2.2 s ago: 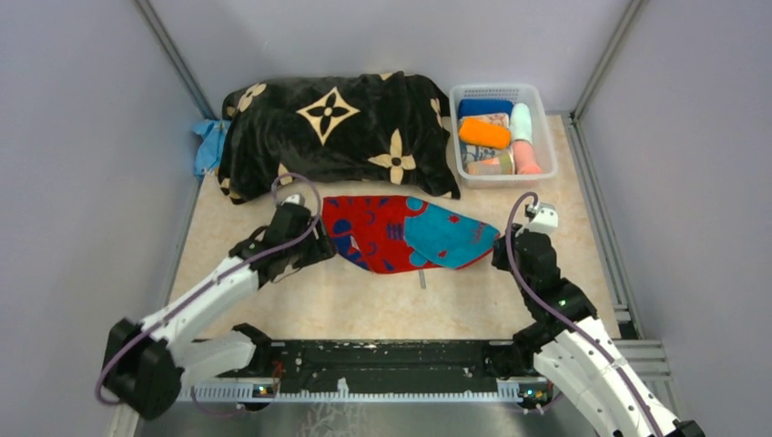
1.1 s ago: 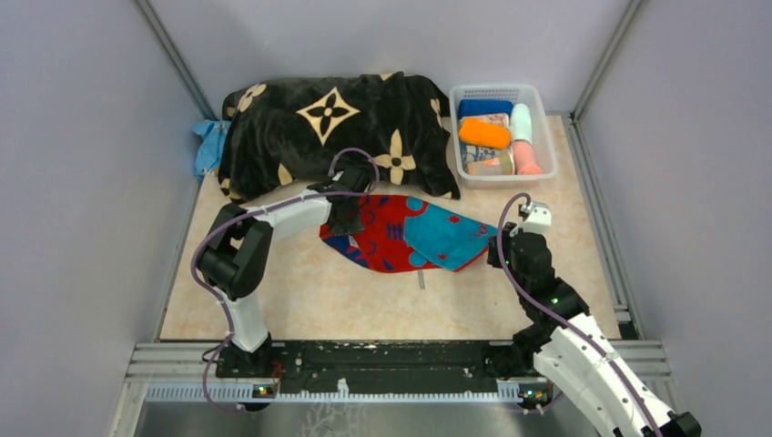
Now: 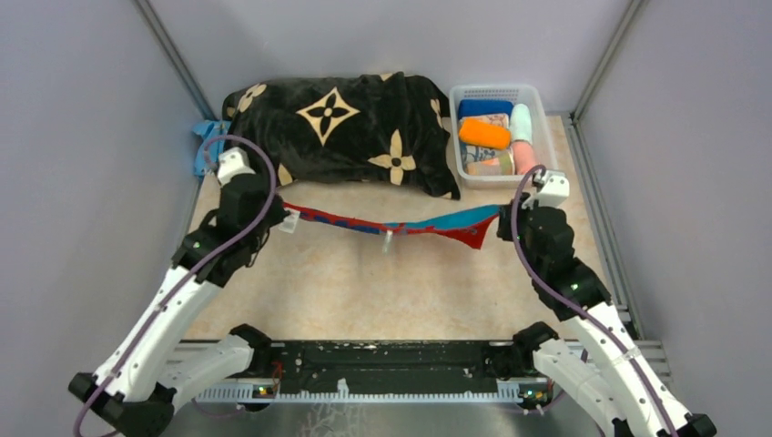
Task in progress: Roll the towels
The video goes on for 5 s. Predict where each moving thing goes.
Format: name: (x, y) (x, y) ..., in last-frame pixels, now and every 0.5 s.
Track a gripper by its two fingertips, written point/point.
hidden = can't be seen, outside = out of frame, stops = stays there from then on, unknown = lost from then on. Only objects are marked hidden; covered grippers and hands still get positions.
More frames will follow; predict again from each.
red and teal patterned towel: (402, 225) (368, 240) (380, 282) (388, 253) (388, 255) (386, 264) stops
robot's left gripper: (278, 198)/(278, 198) (224, 215)/(224, 215) (278, 233)/(278, 233) (289, 211)/(289, 211) (290, 216)/(290, 216) (283, 250)/(283, 250) (286, 277)/(286, 277) (286, 285)/(286, 285) (284, 291)/(286, 287) (277, 288)/(286, 274) (293, 259)/(305, 246)
robot's right gripper: (504, 205)/(504, 205) (507, 205)/(507, 205) (482, 234)/(482, 234) (487, 204)/(487, 204) (484, 204)/(485, 205) (488, 245)/(488, 245) (489, 269)/(489, 269) (486, 274)/(486, 274) (490, 287)/(490, 287) (483, 272)/(499, 284) (473, 237)/(492, 245)

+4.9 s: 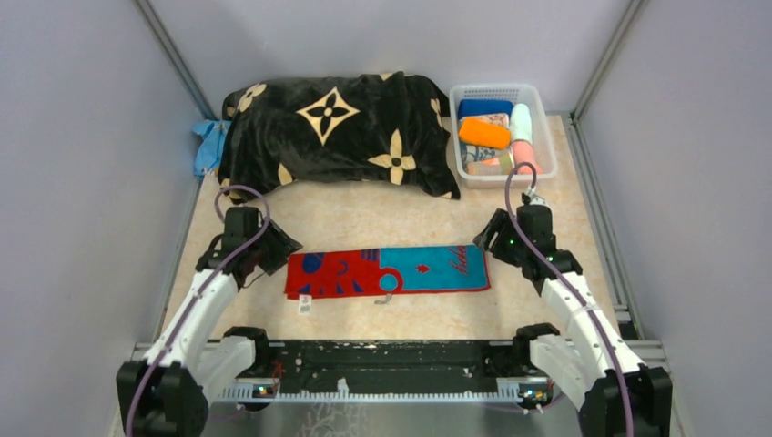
red and teal patterned towel: (386, 270) (387, 270) (393, 258) (396, 252) (396, 252) (403, 251) (408, 250) (395, 248) (384, 249) (380, 251) (378, 251)
robot's left gripper: (287, 259)/(300, 245) (303, 255)/(312, 246) (306, 241)/(319, 229) (287, 232)/(310, 218) (270, 222)/(299, 213) (271, 227)/(299, 218) (302, 246)/(323, 237) (320, 264)/(334, 256) (328, 266)/(334, 263) (330, 267)/(333, 265) (322, 267)/(329, 263)
robot's right gripper: (476, 240)/(495, 249) (459, 243)/(476, 250) (473, 223)/(490, 232) (483, 238)/(497, 242) (478, 243)/(491, 244) (483, 242)/(483, 242) (494, 230)/(494, 230) (412, 232)/(412, 232) (364, 236)/(364, 236) (351, 246)/(352, 246) (338, 241)/(348, 242)

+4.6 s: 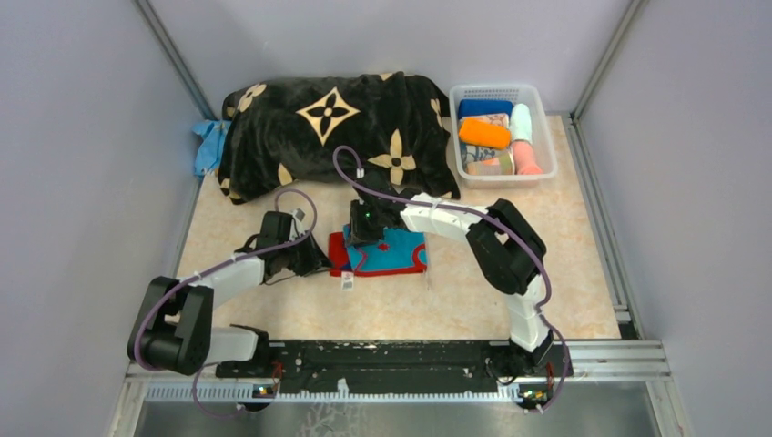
robot's left gripper: (330, 267)/(334, 265) (315, 268)/(325, 263) (344, 247)/(356, 242) (339, 260)/(348, 255) (339, 236)/(351, 230) (336, 236)/(347, 230) (363, 219)/(380, 216) (354, 206)/(376, 207) (332, 253)/(354, 249) (358, 231)/(377, 229) (337, 217)/(360, 213)
robot's right gripper: (346, 245)/(351, 245) (350, 239)/(360, 240) (399, 249)/(411, 250) (408, 262)/(418, 265) (395, 223)/(405, 225) (404, 231)/(414, 233) (398, 271)/(408, 271) (411, 277)/(425, 273) (416, 274)/(428, 270) (394, 289)/(405, 284) (393, 281)/(408, 273)

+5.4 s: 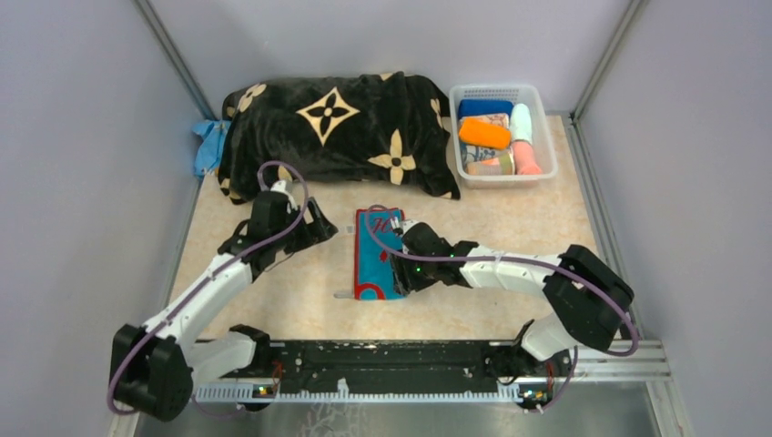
red and teal patterned towel: (380, 254) (372, 251) (365, 249) (365, 249) (365, 249) (365, 251) (364, 256) stops
robot's left gripper: (310, 238)/(335, 228) (297, 264)/(321, 248) (308, 275)/(329, 260) (314, 283)/(332, 270) (319, 288)/(335, 275) (323, 289)/(337, 276) (323, 288)/(332, 280) (323, 284)/(325, 282) (311, 284)/(323, 276) (308, 277)/(327, 264) (311, 296)/(327, 284)
robot's right gripper: (395, 290)/(410, 283) (355, 292)/(368, 286) (362, 279)/(376, 268) (355, 296)/(366, 283) (359, 301)/(368, 287) (359, 292)/(360, 292) (353, 299)/(353, 298) (351, 301)/(351, 300) (356, 304)/(356, 304) (362, 300)/(362, 300) (362, 298)/(363, 299)

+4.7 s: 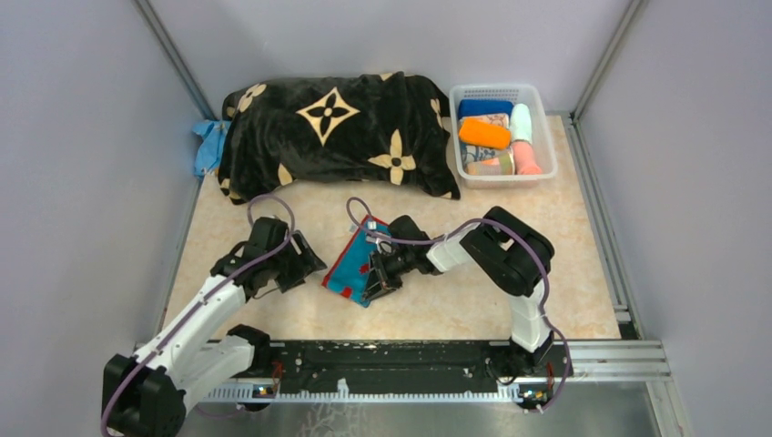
robot's left gripper: (305, 279)/(325, 266) (318, 299)/(332, 288) (325, 290)/(337, 280) (330, 286)/(340, 275) (331, 284)/(341, 274) (331, 284)/(340, 274) (331, 284)/(340, 274) (329, 283)/(339, 273) (305, 289)/(324, 271) (315, 292)/(333, 274) (326, 286)/(338, 274)
robot's right gripper: (362, 300)/(362, 300) (362, 298)/(363, 298) (363, 297)/(364, 297) (362, 288)/(369, 282) (350, 304)/(356, 295) (355, 299)/(360, 289) (359, 299)/(365, 289) (359, 291)/(361, 287) (354, 301)/(354, 300) (359, 296)/(360, 296) (362, 296)/(362, 296)

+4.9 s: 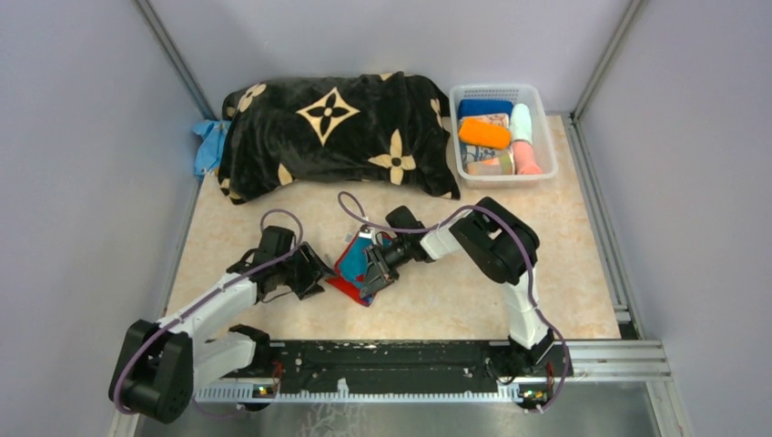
robot's right gripper: (361, 296)/(361, 296) (363, 292)/(364, 292) (357, 288)/(364, 277) (357, 305)/(364, 287) (360, 304)/(364, 291) (357, 301)/(357, 301) (365, 298)/(365, 298) (368, 295)/(368, 295) (372, 288)/(378, 287) (362, 288)/(372, 275) (364, 296)/(372, 281)

